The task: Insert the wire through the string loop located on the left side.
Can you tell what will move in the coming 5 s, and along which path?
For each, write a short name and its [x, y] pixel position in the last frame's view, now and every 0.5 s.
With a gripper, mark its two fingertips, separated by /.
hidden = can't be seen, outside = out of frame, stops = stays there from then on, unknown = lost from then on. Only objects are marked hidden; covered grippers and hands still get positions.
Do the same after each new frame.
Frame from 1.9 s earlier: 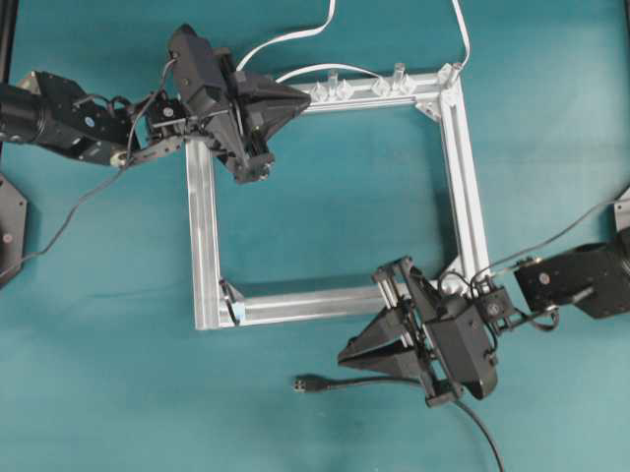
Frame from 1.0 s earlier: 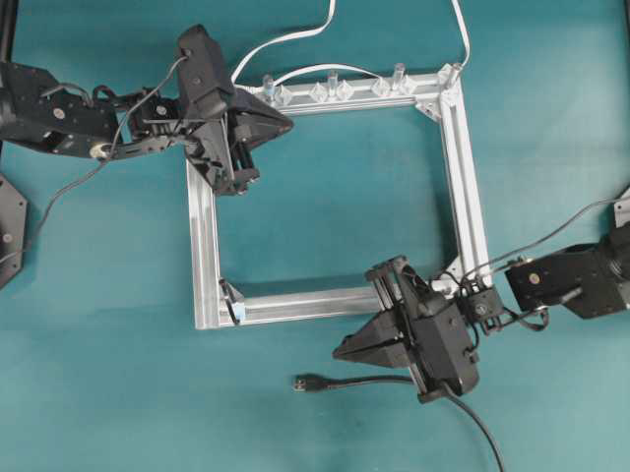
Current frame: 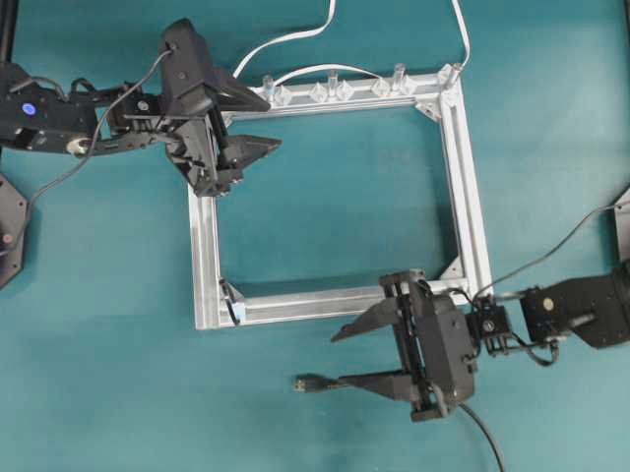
black USB cable: [398, 381] [398, 381] [398, 381] [398, 381] [398, 381] [400, 385] [404, 385] [411, 384] [418, 385] [418, 379] [418, 374]
robot's left gripper: [267, 98]/[284, 149] [263, 103]/[279, 154] [246, 108]/[262, 160] [232, 111]/[248, 163] [232, 111]/[248, 163] [231, 112]/[246, 164] [231, 112]/[246, 164] [231, 112]/[246, 164] [227, 118]/[241, 171] [229, 128]/[241, 182] [228, 138]/[239, 193]
robot's right gripper: [345, 388]/[335, 339] [348, 398]/[343, 350] [341, 398]/[337, 352] [347, 400]/[344, 355] [338, 407]/[334, 362] [341, 393]/[340, 375] [346, 389]/[345, 380] [351, 390]/[350, 380] [355, 398]/[353, 388] [352, 391]/[351, 381] [350, 387]/[348, 376]

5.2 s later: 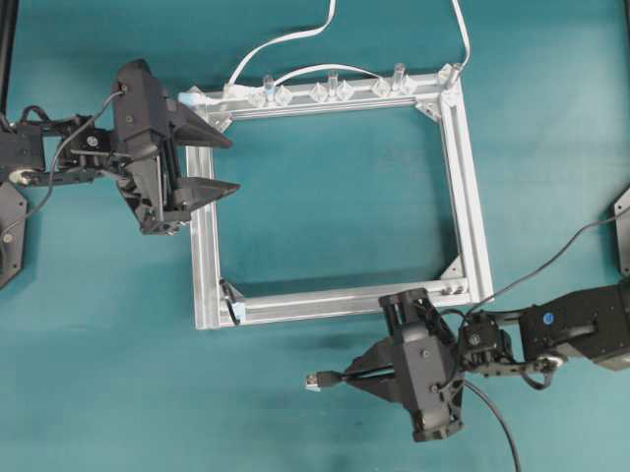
black USB cable: [418, 373] [426, 348] [438, 318] [438, 311] [438, 311] [426, 310] [413, 309] [401, 309] [387, 308] [373, 308] [362, 310]
robot's left gripper: [229, 138]/[239, 193] [209, 143]/[218, 198] [175, 189]/[174, 248] [157, 204]/[152, 263] [153, 205]/[148, 264] [153, 205]/[148, 264] [153, 206]/[148, 264] [150, 209]/[144, 268] stops
robot's right gripper: [350, 386]/[348, 376] [344, 362]/[343, 353] [335, 316]/[334, 306] [334, 307]/[333, 297] [334, 306]/[333, 296] [334, 305]/[333, 295] [319, 301]/[318, 291] [292, 304]/[291, 294] [275, 305]/[275, 295] [257, 309]/[256, 299] [238, 309]/[237, 299]

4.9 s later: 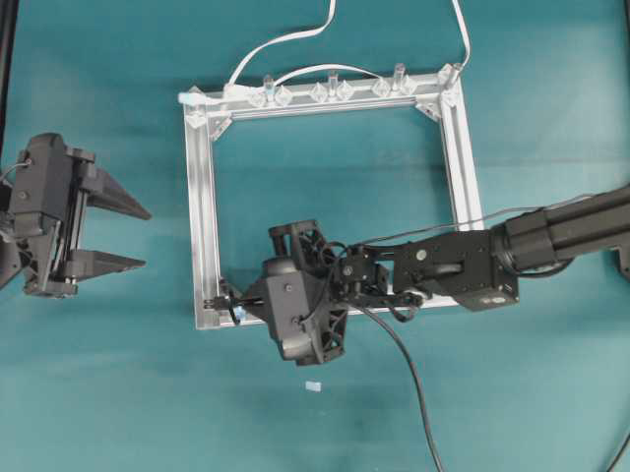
black USB cable: [363, 310] [359, 310] [359, 310] [359, 310] [359, 310] [359, 310] [359, 310] [359, 310] [358, 311] [357, 315] [359, 349]
robot's left gripper: [148, 211]/[142, 270] [148, 212]/[142, 270] [143, 254]/[129, 312] [152, 258]/[139, 317] [197, 267]/[186, 333] [220, 275]/[210, 339] [221, 294]/[217, 321] [222, 296]/[219, 316] [223, 295]/[220, 316] [216, 294]/[214, 315] [174, 287]/[171, 307]
robot's right gripper: [242, 310]/[241, 300] [237, 310]/[236, 300] [237, 311]/[236, 301] [237, 311]/[236, 301] [237, 311]/[236, 301] [237, 311]/[236, 301] [237, 311]/[235, 301] [239, 311]/[237, 302] [247, 340]/[238, 276] stops

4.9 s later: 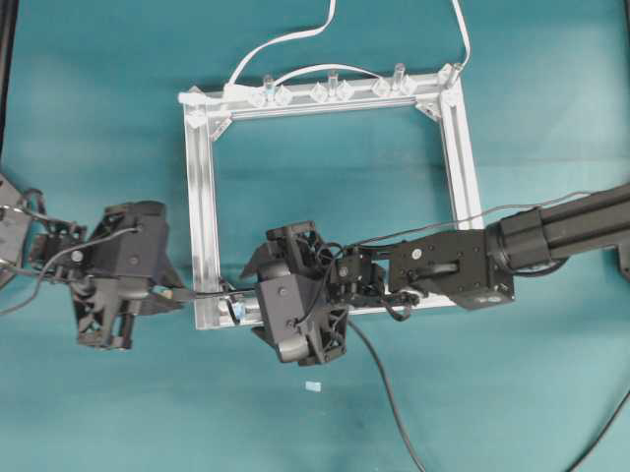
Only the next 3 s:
black USB cable: [356, 329] [370, 418] [368, 417] [366, 415] stops
robot's left gripper: [184, 287]/[181, 308] [135, 288]/[132, 309] [128, 290]/[125, 310] [125, 289]/[122, 310] [126, 273]/[117, 324] [129, 267]/[119, 319] [125, 233]/[117, 286]
robot's right gripper: [249, 341]/[239, 275] [249, 341]/[239, 275] [250, 341]/[240, 275] [250, 341]/[240, 275] [250, 341]/[240, 274] [250, 339]/[240, 272] [261, 302]/[256, 232]

